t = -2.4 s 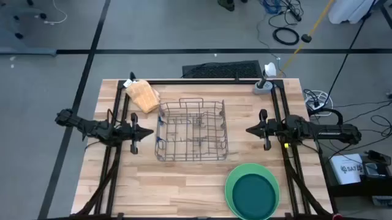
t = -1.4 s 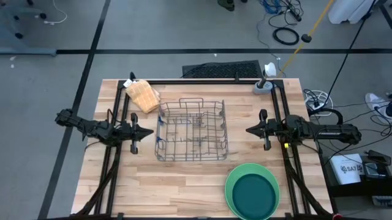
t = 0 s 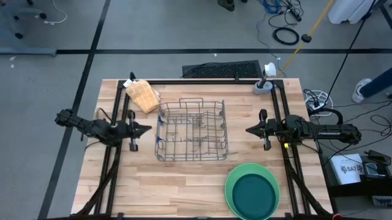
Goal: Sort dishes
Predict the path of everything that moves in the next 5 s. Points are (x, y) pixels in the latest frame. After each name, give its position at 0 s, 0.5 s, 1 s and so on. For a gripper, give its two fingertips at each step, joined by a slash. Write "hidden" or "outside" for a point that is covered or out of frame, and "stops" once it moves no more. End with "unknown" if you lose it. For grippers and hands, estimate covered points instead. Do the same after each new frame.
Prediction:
dark teal plate: (254, 196) (254, 196) (254, 196) (254, 196) (254, 196) (255, 196) (257, 194) (259, 192) (261, 190) (260, 186) (259, 180)
robot's left gripper: (151, 127)/(151, 127) (132, 113)/(132, 113) (200, 151)/(199, 157) (235, 177)/(231, 181) (237, 191)/(232, 192) (237, 196)/(232, 196) (238, 196)/(234, 196) (238, 196)/(237, 197) (240, 197)/(240, 197) stops
robot's right gripper: (246, 130)/(246, 130) (246, 130)/(246, 130) (246, 130)/(246, 130) (246, 130)/(246, 130) (246, 130)/(246, 130) (246, 130)/(246, 130) (246, 130)/(246, 130) (246, 129)/(246, 129) (246, 130)/(246, 130) (250, 125)/(250, 125) (274, 114)/(274, 114)

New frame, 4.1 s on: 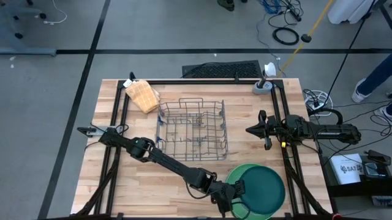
dark teal plate: (262, 190) (260, 184) (258, 179) (256, 171) (247, 162) (230, 146) (225, 132) (206, 116) (197, 113) (200, 116) (200, 115)
robot's left gripper: (241, 196)/(241, 196) (241, 198)/(241, 198) (241, 197)/(241, 197) (243, 194)/(243, 194) (235, 184)/(235, 184) (223, 170)/(223, 170) (217, 152)/(217, 152) (197, 129)/(197, 129) (193, 128)/(193, 128) (195, 126)/(195, 126) (196, 124)/(196, 124)
robot's right gripper: (246, 130)/(246, 130) (254, 123)/(254, 123) (278, 113)/(278, 113) (281, 114)/(281, 114) (281, 116)/(281, 116) (280, 116)/(280, 116) (279, 116)/(279, 116) (277, 117)/(277, 117) (271, 115)/(271, 115) stops

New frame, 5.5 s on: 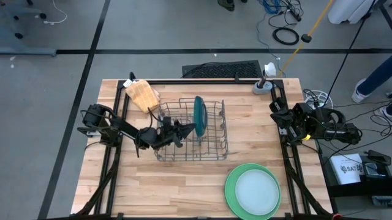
dark teal plate: (200, 117) (200, 117) (200, 117) (197, 122) stops
robot's left gripper: (196, 125)/(196, 125) (197, 126)/(197, 126) (197, 125)/(197, 125) (193, 130)/(193, 130) (195, 130)/(195, 130) (195, 132)/(197, 135) (194, 138)/(197, 144) (187, 137)/(191, 144) (200, 156)/(201, 167) (232, 175)/(226, 183) (239, 189)/(233, 192)

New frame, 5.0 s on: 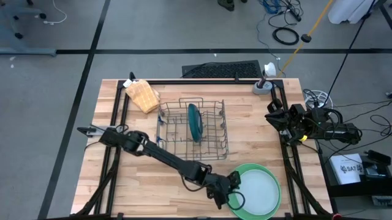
dark teal plate: (195, 123) (195, 123) (195, 123) (194, 123) (192, 123) (187, 128) stops
pale blue plate: (257, 192) (257, 191) (257, 189) (261, 175) (255, 142) (204, 119) (175, 112) (167, 114) (163, 115) stops
robot's left gripper: (239, 189)/(233, 192) (240, 190)/(236, 191) (240, 193)/(236, 194) (246, 183)/(246, 183) (247, 162)/(247, 163) (197, 124)/(198, 124) (177, 130)/(177, 131) (175, 127)/(175, 127) (170, 131)/(171, 131) (165, 133)/(165, 133) (168, 133)/(168, 133)
robot's right gripper: (266, 119)/(265, 117) (266, 118)/(265, 116) (265, 118)/(264, 116) (264, 119)/(263, 116) (309, 130)/(308, 127) (302, 131)/(300, 128) (271, 120)/(270, 117) (226, 129)/(226, 126) (203, 132)/(202, 130) (194, 131)/(193, 129) (201, 128)/(201, 126)

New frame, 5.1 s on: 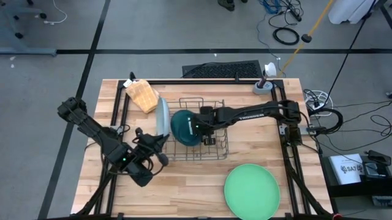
dark teal plate: (187, 128) (187, 128) (188, 127) hidden hidden hidden hidden (215, 125) (219, 126) (226, 126) (230, 126)
pale blue plate: (163, 118) (165, 119) (172, 118) (178, 118) (184, 118) (190, 118) (196, 116) (204, 116) (212, 118) (218, 122) (222, 122)
wire dish rack: (192, 130) (191, 130) (191, 129) (192, 129) (194, 129) (196, 129) (200, 128) (207, 128) (215, 129) (222, 130) (226, 130)
robot's left gripper: (170, 133)/(170, 133) (173, 130)/(174, 131) (182, 131)/(182, 131) (188, 131)/(188, 131) (191, 132)/(192, 132) (198, 131)/(198, 132) (204, 133)/(205, 133) (209, 134)/(209, 134) (214, 136)/(214, 136) (217, 136)/(218, 136) (222, 136)/(222, 137)
robot's right gripper: (203, 128)/(203, 126) (201, 128)/(201, 126) (201, 128)/(201, 126) (201, 129)/(201, 127) (198, 130)/(196, 124) (198, 131)/(197, 124) (204, 131)/(203, 124) (211, 134)/(209, 126) (219, 139)/(217, 130) (224, 149)/(222, 140) (230, 159)/(228, 151)

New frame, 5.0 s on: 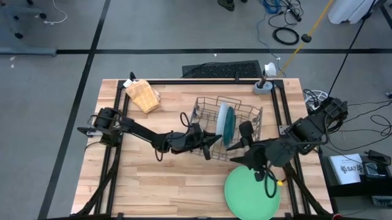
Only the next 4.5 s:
dark teal plate: (230, 126) (231, 126) (230, 124) (228, 124) (227, 124) (229, 123) (232, 122) (235, 121) stops
pale blue plate: (222, 122) (224, 126) (224, 125) (223, 126) (222, 126) (223, 127) (226, 126) (228, 124) (230, 122) (232, 124)
robot's left gripper: (221, 136)/(222, 136) (224, 137)/(224, 138) (223, 133)/(223, 134) (221, 130)/(224, 134) (218, 128)/(223, 137) (222, 126)/(226, 135) (228, 121)/(231, 131) (229, 123)/(231, 130) (231, 130)/(231, 135) (233, 129)/(233, 134)
robot's right gripper: (230, 159)/(227, 150) (232, 161)/(230, 152) (232, 162)/(230, 153) (233, 162)/(230, 153) (233, 162)/(230, 153) (233, 162)/(230, 153) (233, 162)/(230, 153) (233, 162)/(230, 153) (233, 162)/(230, 153) (235, 166)/(232, 157)

